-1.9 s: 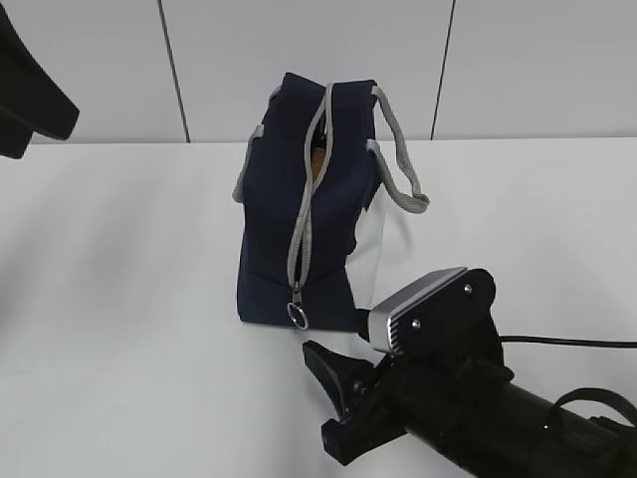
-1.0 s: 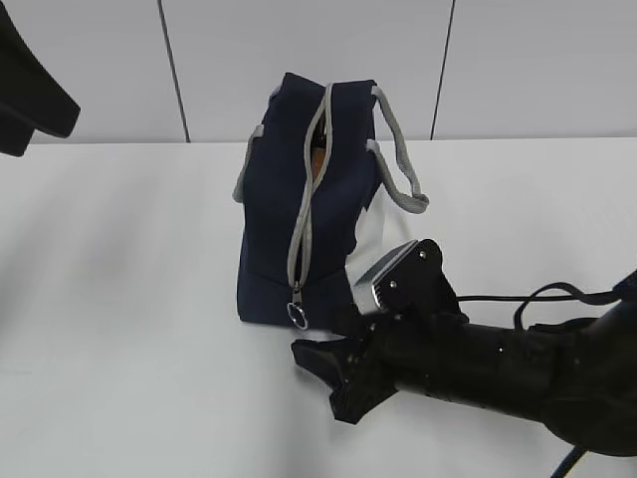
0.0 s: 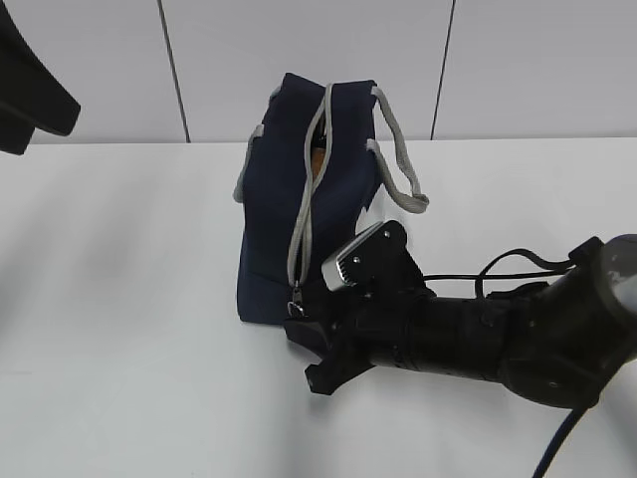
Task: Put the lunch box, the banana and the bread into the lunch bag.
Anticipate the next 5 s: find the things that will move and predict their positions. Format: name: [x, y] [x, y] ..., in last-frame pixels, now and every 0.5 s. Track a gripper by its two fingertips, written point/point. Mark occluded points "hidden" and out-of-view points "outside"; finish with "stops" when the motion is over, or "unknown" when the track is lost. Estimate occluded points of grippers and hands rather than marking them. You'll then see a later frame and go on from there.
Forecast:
navy lunch bag with grey zipper and handles: [311, 202] [312, 204] [312, 204] [312, 203] [313, 199] [314, 194] [313, 192] [307, 197] [303, 191] [302, 188] [302, 184]
robot's left gripper: [28, 138]/[66, 122] [28, 138]/[66, 122] [28, 138]/[66, 122] [28, 138]/[66, 122] [29, 136]/[66, 120] [43, 163]/[80, 151] [74, 167]/[107, 158] [88, 153]/[120, 144] [132, 162]/[160, 153] [155, 171]/[181, 165] [169, 171]/[194, 167]
robot's right gripper: [285, 336]/[297, 322] [295, 333]/[295, 333] [298, 345]/[298, 345] [291, 329]/[291, 329] [295, 288]/[295, 288] [272, 260]/[272, 260] [279, 218]/[279, 218] [277, 227]/[277, 227] [258, 181]/[258, 181] [253, 159]/[253, 159] [264, 132]/[264, 132]

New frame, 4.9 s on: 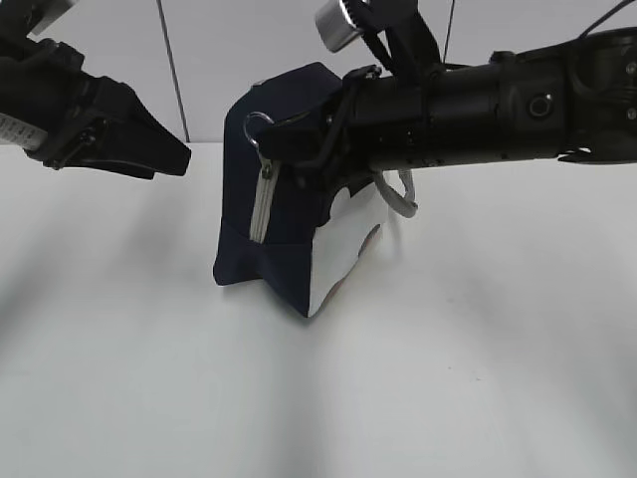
navy lunch bag with grey zipper and handles: [302, 186] [304, 178] [307, 169] [312, 164] [315, 166] [315, 168] [315, 169] [315, 170] [318, 170] stops
robot's left gripper: [163, 167]/[188, 164] [191, 172]/[212, 169] [202, 175]/[223, 173] [209, 173]/[229, 172] [214, 160]/[233, 158] [218, 146]/[237, 143] [238, 116]/[256, 115] [257, 122]/[272, 119] [273, 123]/[277, 123] [276, 124]/[276, 124] [279, 133]/[280, 133]
robot's right gripper: [261, 143]/[261, 143] [280, 115]/[280, 115] [299, 68]/[299, 68] [308, 41]/[308, 41] [314, 47]/[314, 46] [322, 46]/[322, 46] [321, 46]/[321, 46] stops

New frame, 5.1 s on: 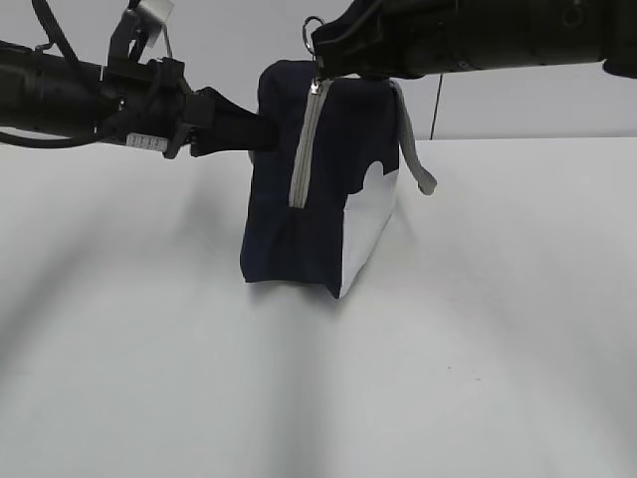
navy lunch bag with grey zipper and handles: [320, 174] [313, 199] [312, 205] [311, 208] [312, 208] [315, 207] [317, 208] [317, 212] stops
robot's left gripper: [281, 139]/[282, 139] [274, 168]/[274, 168] [272, 181]/[272, 181] [269, 173]/[269, 173] [268, 173]/[269, 173] [270, 168]/[270, 168] [274, 171]/[274, 171] [272, 177]/[273, 177] [273, 184]/[273, 184] [275, 179]/[275, 179] [286, 183]/[286, 183]
robot's right gripper: [317, 42]/[317, 42] [303, 56]/[303, 56] [306, 77]/[306, 77] [309, 66]/[309, 66] [325, 56]/[325, 56] [357, 54]/[357, 54] [323, 57]/[323, 57] [332, 58]/[332, 58] [327, 53]/[327, 53] [360, 57]/[360, 57] [341, 65]/[341, 65]

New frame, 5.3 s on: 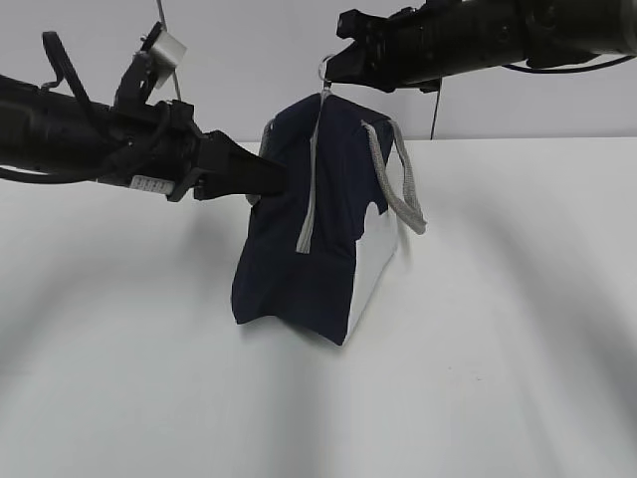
navy lunch bag with grey zipper and handles: [318, 217] [318, 212] [317, 207] [316, 203] [316, 202] [317, 202] [320, 212] [320, 225] stops
robot's left gripper: [288, 184]/[288, 184] [282, 174]/[282, 174] [280, 160]/[280, 160] [279, 145]/[279, 145] [279, 133]/[279, 133] [278, 129]/[278, 129] [282, 160]/[282, 160] [272, 199]/[272, 200] [267, 214]/[267, 214] [268, 194]/[272, 197] [248, 128]/[278, 127]
robot's right gripper: [330, 73]/[330, 73] [343, 73]/[343, 73] [349, 75]/[349, 75] [353, 88]/[353, 88] [360, 97]/[360, 97] [364, 108]/[364, 108] [379, 98]/[379, 98] [374, 104]/[374, 104] [372, 109]/[372, 109] [360, 89]/[360, 89] [358, 89]/[358, 89]

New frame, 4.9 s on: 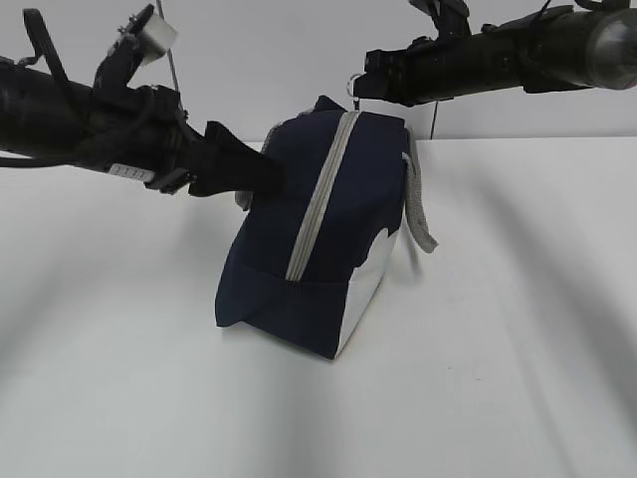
robot's left gripper: [258, 168]/[283, 173] [247, 45]/[279, 34] [302, 83]/[329, 74] [315, 108]/[338, 101] [328, 108]/[330, 107] [339, 84]/[341, 84] [344, 88]/[346, 88] [342, 92]/[344, 92] [341, 95]/[343, 95] [337, 95]/[355, 93] [287, 73]/[313, 67]
robot's right gripper: [358, 90]/[358, 90] [358, 89]/[358, 89] [357, 93]/[357, 93] [358, 96]/[358, 96] [358, 96]/[358, 96] [357, 96]/[357, 96] [355, 114]/[355, 114] [353, 134]/[353, 134] [354, 138]/[354, 138] [334, 102]/[351, 110] [324, 54]/[351, 69]

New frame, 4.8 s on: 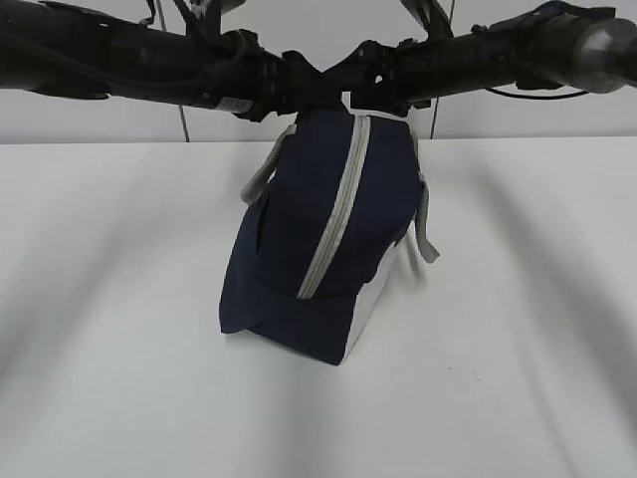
robot's left gripper: [318, 95]/[343, 91] [247, 78]/[274, 73] [145, 101]/[180, 99] [74, 144]/[113, 144] outside outside outside stops
robot's right gripper: [324, 85]/[349, 99] [333, 39]/[361, 56] [367, 7]/[399, 23] [395, 16]/[440, 23] [406, 83]/[458, 76] [473, 123]/[527, 107] [556, 121]/[613, 102] [567, 151]/[624, 130] [581, 180]/outside [514, 246]/[566, 221] [566, 254]/[628, 232]

